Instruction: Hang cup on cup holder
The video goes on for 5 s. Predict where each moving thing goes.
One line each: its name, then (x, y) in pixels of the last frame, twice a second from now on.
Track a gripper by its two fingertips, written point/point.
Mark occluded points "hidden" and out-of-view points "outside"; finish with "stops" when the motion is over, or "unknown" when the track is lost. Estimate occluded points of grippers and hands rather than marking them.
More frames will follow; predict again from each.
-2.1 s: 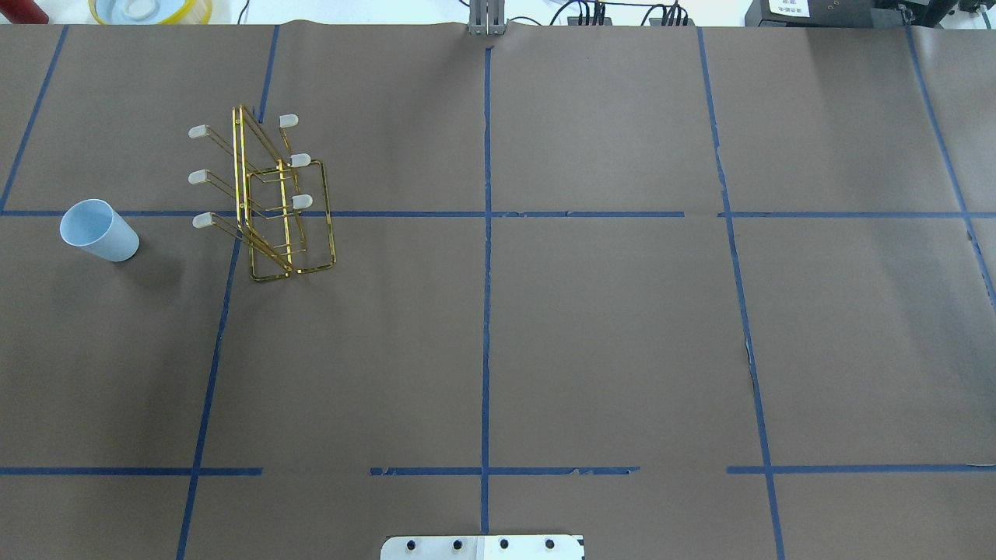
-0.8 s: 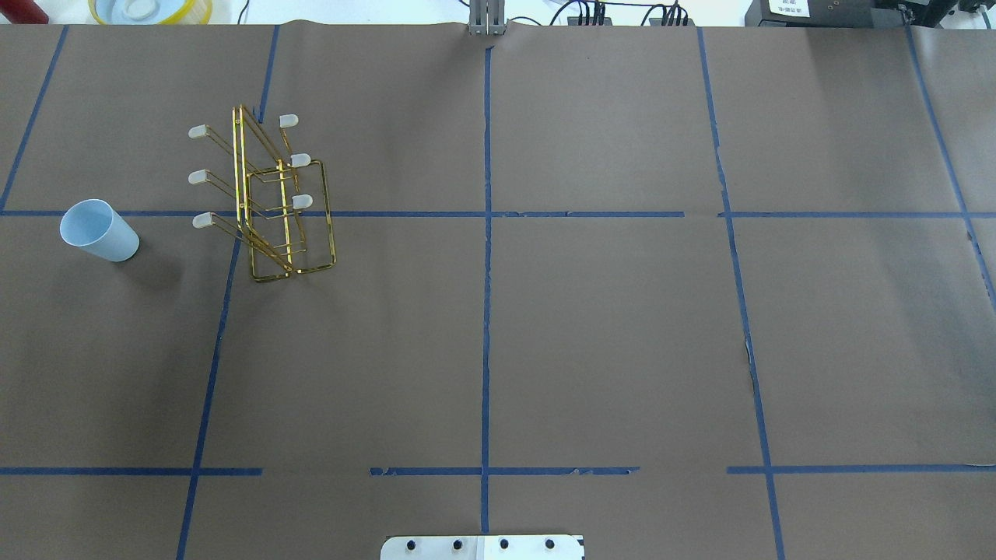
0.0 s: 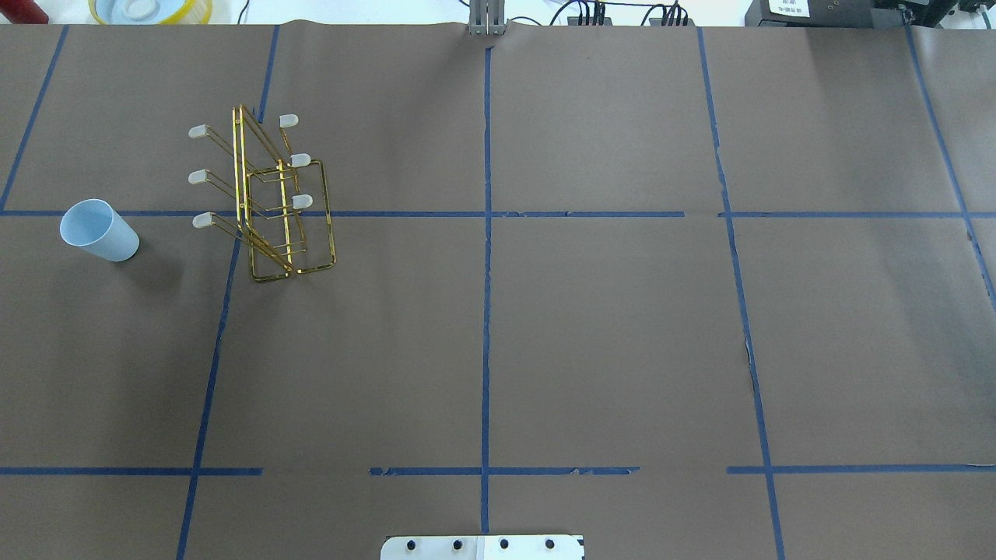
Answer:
robot's left gripper: outside outside outside outside/(48, 136) (28, 165)/(95, 168) (20, 201)/(85, 201) (14, 222)/(78, 217) (19, 242)/(80, 235) (31, 252)/(94, 247) (53, 255)/(113, 250) (60, 258)/(119, 253)

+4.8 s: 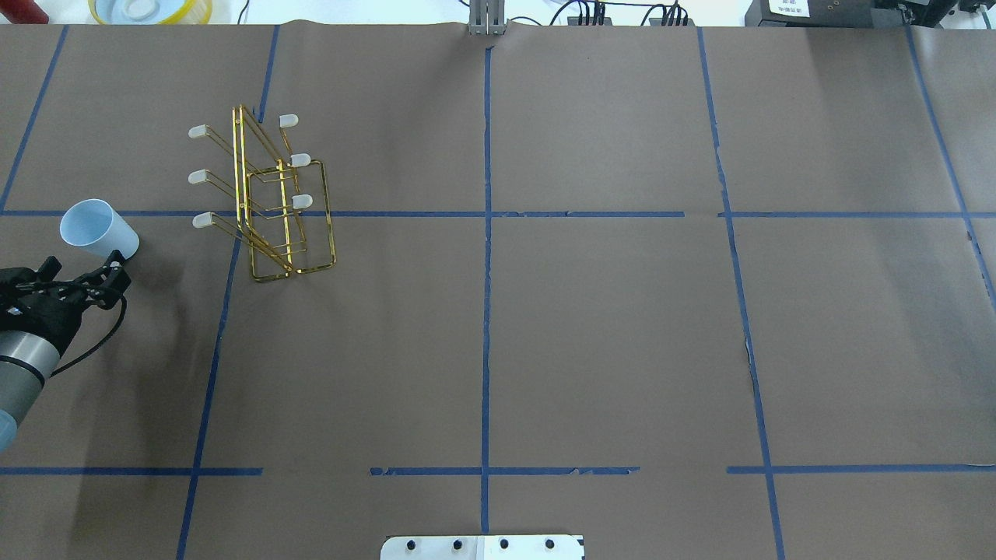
light blue cup: (100, 230) (100, 230) (100, 230) (98, 228) (95, 223) (95, 222) (96, 225) (95, 222) (91, 217) (77, 204) (63, 191)
robot's left gripper: (58, 257)/(118, 252) (60, 257)/(119, 252) (65, 231)/(125, 227) (71, 217)/(130, 212) (67, 210)/(125, 203) (74, 217)/(131, 208) (81, 223)/(134, 215) (83, 223)/(131, 216) (84, 216)/(124, 210) (48, 200)/(97, 201) (42, 176)/(97, 192)

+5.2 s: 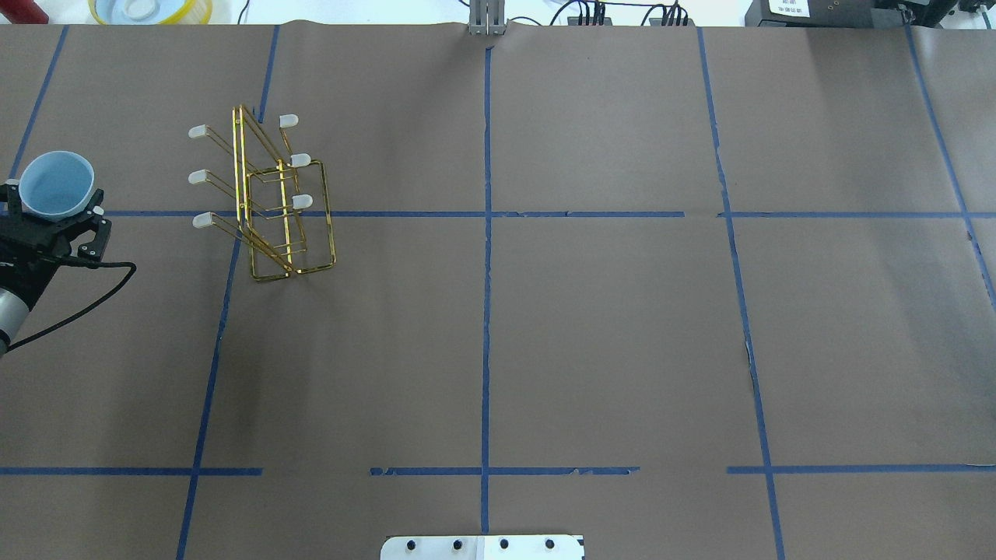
light blue cup: (58, 187) (46, 171) (20, 161) (22, 170) (50, 189) (102, 201) (127, 208) (146, 214) (162, 216) (163, 215) (173, 217)
robot's left gripper: (41, 170)/(97, 190) (19, 144)/(75, 175) outside/(19, 156) outside/(15, 162) (60, 162)/(48, 184) (118, 174)/(97, 192) (144, 184)/(122, 201) (164, 190)/(140, 206) (175, 191)/(150, 206) (175, 190)/(149, 205) (187, 192)/(160, 207)

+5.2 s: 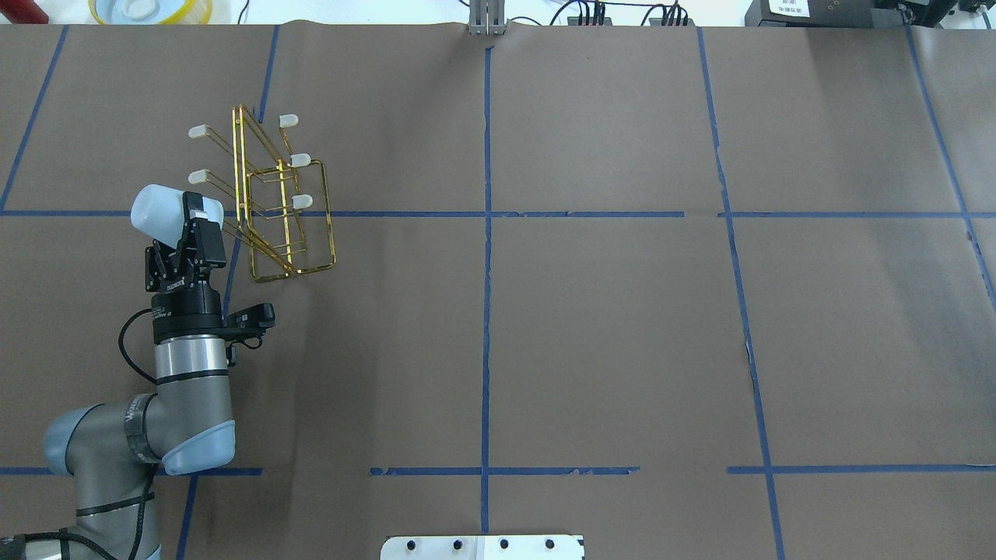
light blue cup: (177, 218) (189, 219) (193, 220) (203, 225) (219, 232) stops
robot's left gripper: (192, 193)/(166, 208) (204, 195)/(178, 209) (206, 195)/(179, 209) (209, 195)/(182, 210) (214, 198)/(177, 218) (207, 194)/(172, 214) (156, 189)/(127, 211) (75, 182)/(72, 208) (28, 180)/(74, 209) (51, 189)/(128, 224) (95, 189)/(168, 227)

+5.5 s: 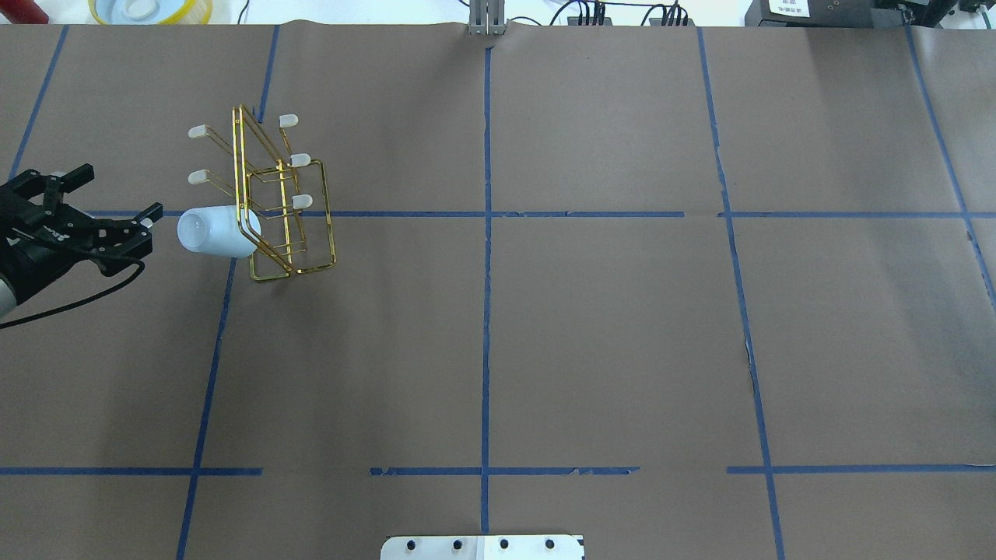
robot's left gripper: (95, 171)/(159, 208) (54, 169)/(112, 206) outside/(53, 225) outside outside outside outside outside outside stops

